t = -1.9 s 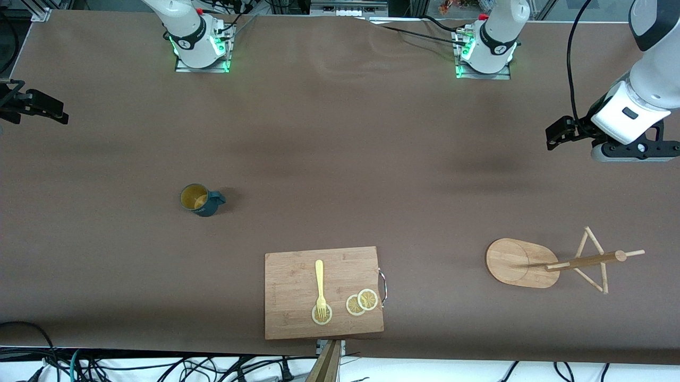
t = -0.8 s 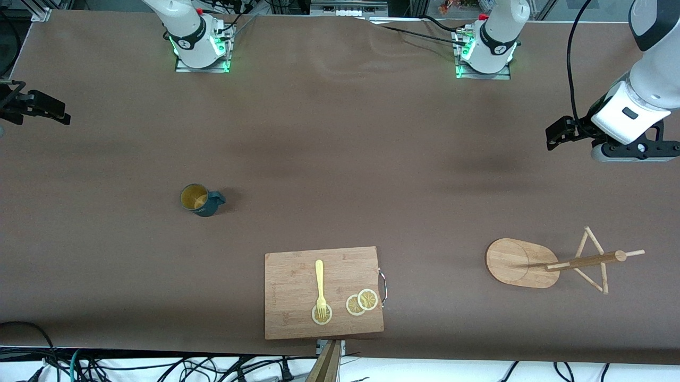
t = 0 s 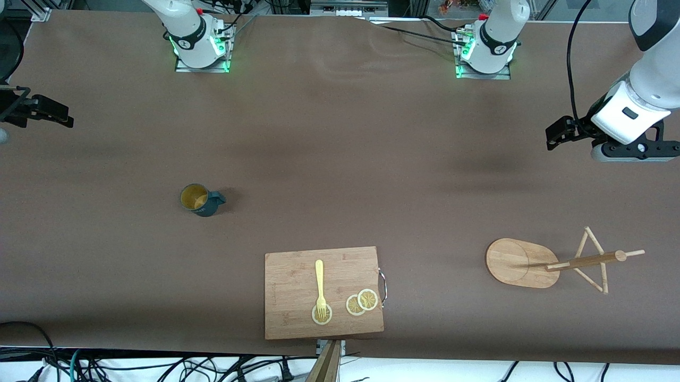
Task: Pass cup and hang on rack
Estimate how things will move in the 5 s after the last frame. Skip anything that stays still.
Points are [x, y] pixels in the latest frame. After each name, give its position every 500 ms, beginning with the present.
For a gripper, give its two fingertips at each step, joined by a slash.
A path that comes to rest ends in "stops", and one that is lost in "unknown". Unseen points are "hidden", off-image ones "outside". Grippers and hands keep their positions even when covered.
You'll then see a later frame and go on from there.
teal mug with yellow interior: [201, 199] [201, 199] [201, 199] [201, 199] [201, 199] [201, 199] [202, 201] [204, 203] [244, 200] [306, 193] [356, 181]
robot's right gripper: [27, 123]/[70, 123] [43, 131]/[83, 131] [100, 169]/[135, 165] [137, 193]/[169, 191] [151, 193]/[181, 191] [166, 195]/[195, 195] [175, 195]/[192, 195] [182, 199]/[184, 199] [217, 204]/[218, 204] [290, 190]/[292, 191] [347, 172]/[348, 172]

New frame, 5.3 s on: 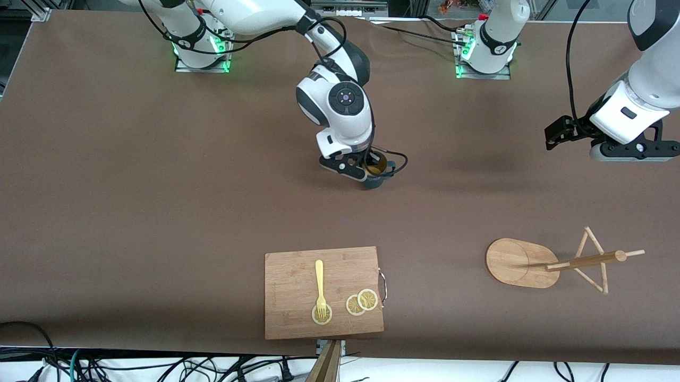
robot's left gripper: [549, 146]/[590, 146] [549, 146]/[590, 146] [549, 146]/[590, 146] [549, 146]/[590, 146] [549, 146]/[590, 146] [549, 146]/[590, 146] [548, 145]/[589, 146] [526, 144]/[567, 146] [512, 137]/[551, 143] [489, 128]/[513, 155] [465, 150]/[472, 181]
robot's right gripper: [359, 164]/[360, 165] [374, 159]/[376, 159] [372, 158]/[385, 163] [339, 157]/[370, 166] [271, 170]/[308, 172] [183, 189]/[223, 185] [85, 181]/[127, 176] [41, 156]/[87, 154] outside/[45, 127] outside/[48, 123] [2, 126]/[52, 124]

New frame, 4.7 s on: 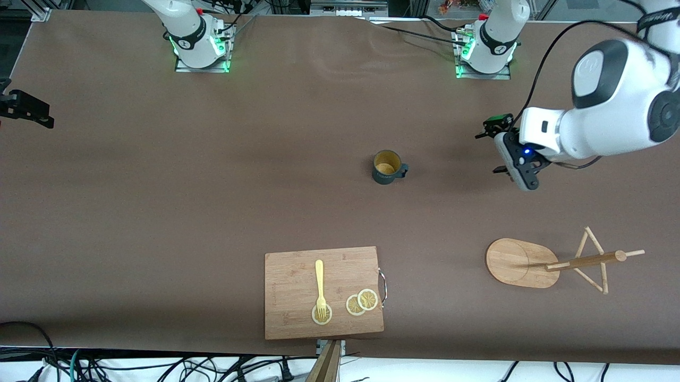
teal mug with yellow interior: [388, 167] [388, 167] [388, 167] [388, 167] [388, 167] [388, 167] [412, 169] [445, 171] [476, 173] [502, 181] [532, 184]
robot's left gripper: [478, 137]/[495, 168] [454, 155]/[458, 186] [425, 157]/[427, 184] [410, 157]/[411, 184] [401, 170]/[401, 177] [401, 169]/[401, 175] [418, 171]/[417, 177] [463, 172]/[463, 178] [493, 171]/[491, 177] [517, 179]/[515, 184] [550, 180]/[546, 184]

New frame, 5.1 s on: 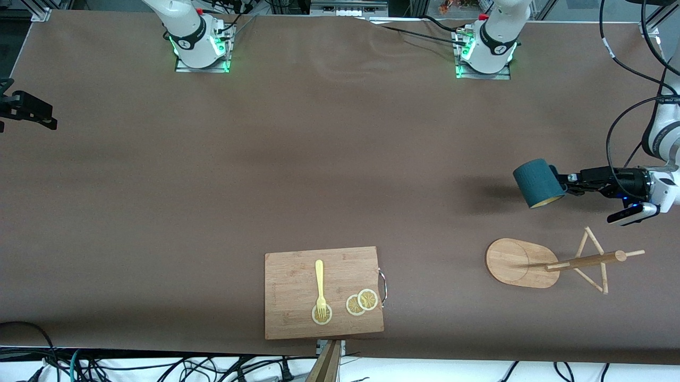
teal mug with yellow interior: [540, 184] [573, 195] [575, 206] [577, 216] [582, 224] [584, 229] [582, 232] stops
robot's left gripper: [556, 178]/[552, 181] [591, 186]/[586, 187] [594, 204]/[589, 204] [593, 208]/[589, 207] [600, 214]/[594, 212] [604, 220]/[598, 218] [614, 222]/[597, 216] [615, 189]/[613, 184] [593, 171]/[626, 172] [556, 154]/[597, 162] [549, 161]/[592, 169]

